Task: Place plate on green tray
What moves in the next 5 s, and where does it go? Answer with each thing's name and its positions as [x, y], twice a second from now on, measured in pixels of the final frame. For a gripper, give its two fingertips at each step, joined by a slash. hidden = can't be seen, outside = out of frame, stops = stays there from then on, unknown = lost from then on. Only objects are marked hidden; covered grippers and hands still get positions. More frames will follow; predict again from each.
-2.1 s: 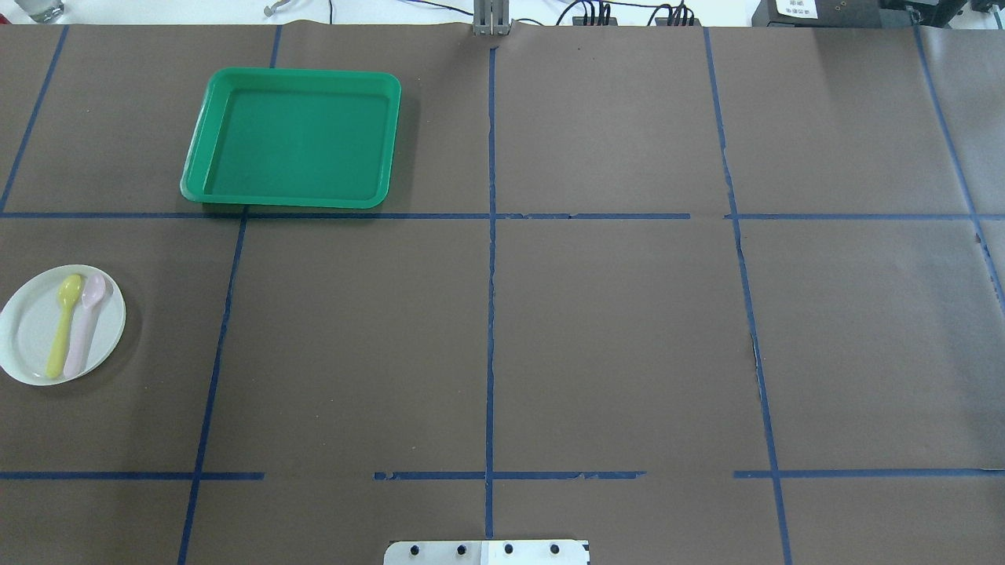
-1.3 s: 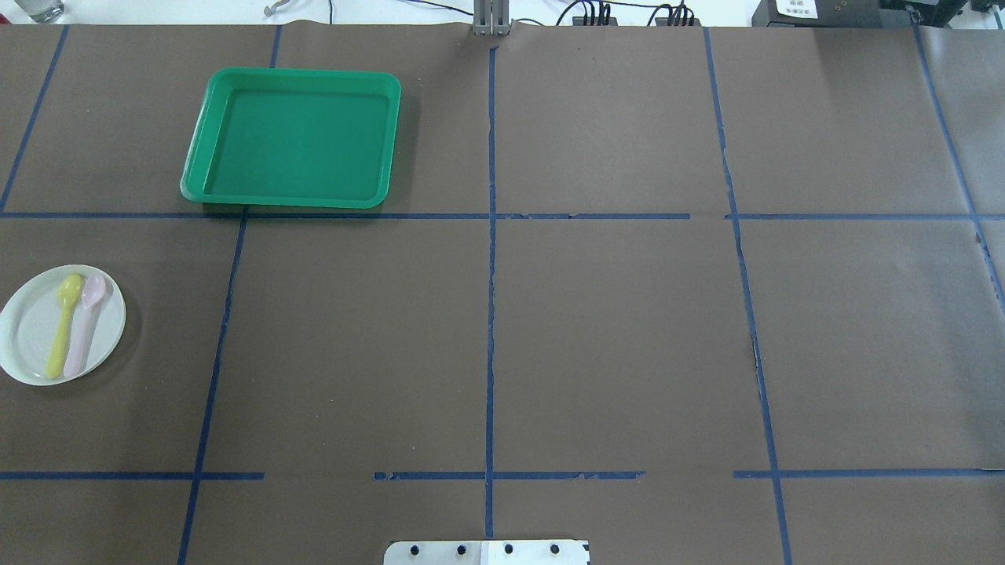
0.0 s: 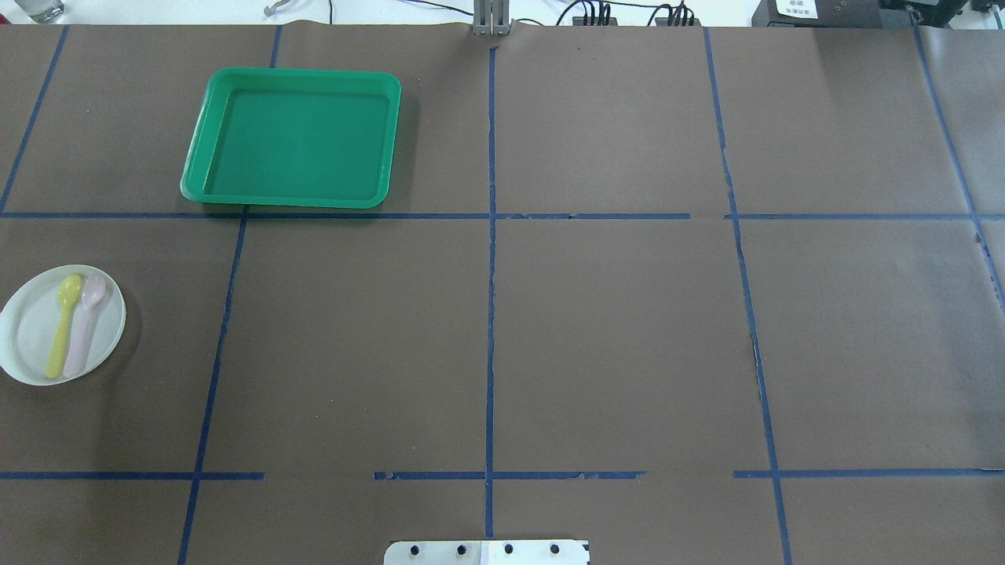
white round plate: [61, 325] [61, 325] [61, 325] [62, 325] [67, 326] [75, 327] [70, 322] [66, 316] [73, 293] [110, 225] [164, 160]
yellow plastic spoon: [64, 322] [64, 322] [64, 322] [65, 322] [70, 323] [78, 324] [74, 319] [70, 314] [78, 293] [116, 228] [168, 162]
pink plastic spoon: [85, 322] [85, 322] [85, 322] [85, 322] [91, 324] [100, 325] [96, 318] [92, 310] [100, 286] [138, 220] [188, 155]
black robot gripper: outside outside [46, 308]/[39, 312] [59, 307]/[52, 314] [57, 307]/[52, 313] [44, 311]/[41, 315] [31, 309]/[28, 314] [18, 308]/[15, 313] [20, 289]/[17, 293] [60, 222]/[57, 225] [113, 158]/[111, 161]

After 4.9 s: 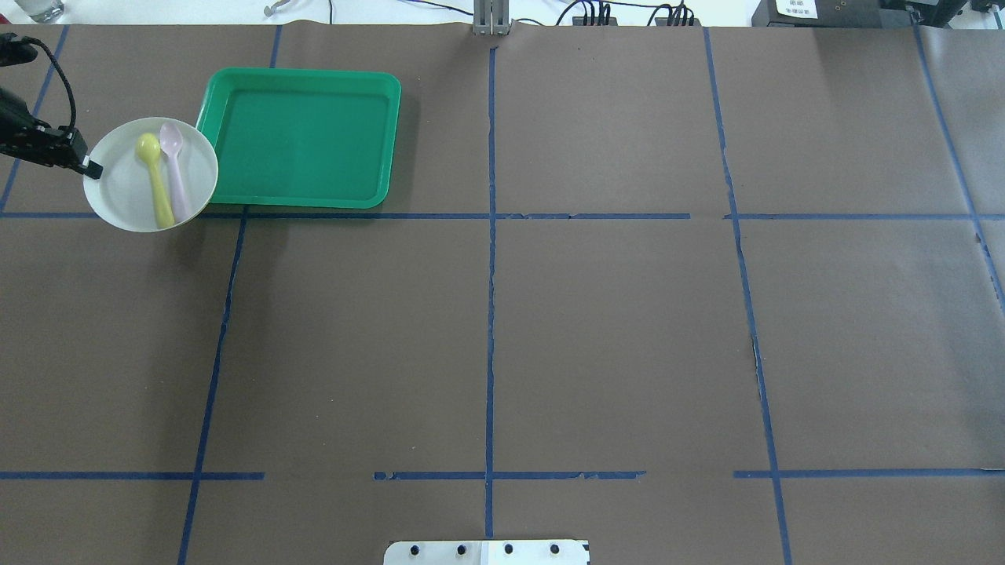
white round plate: [151, 174] [196, 126] [240, 128] [270, 132] [279, 129] [288, 129] [292, 135] stops
yellow plastic spoon: [155, 176] [199, 129] [243, 131] [273, 135] [283, 132] [289, 132] [291, 140] stops
pink plastic spoon: [176, 168] [220, 121] [263, 124] [291, 128] [300, 124] [308, 123] [311, 129] stops
black robot gripper: [100, 171]/[99, 174] [146, 124]/[143, 129] [191, 125]/[189, 129] [221, 129]/[220, 132] [232, 126]/[231, 130] [239, 127]/[237, 130] [245, 129]/[241, 133] [163, 192]/[143, 198] [47, 278]/[5, 289] outside outside

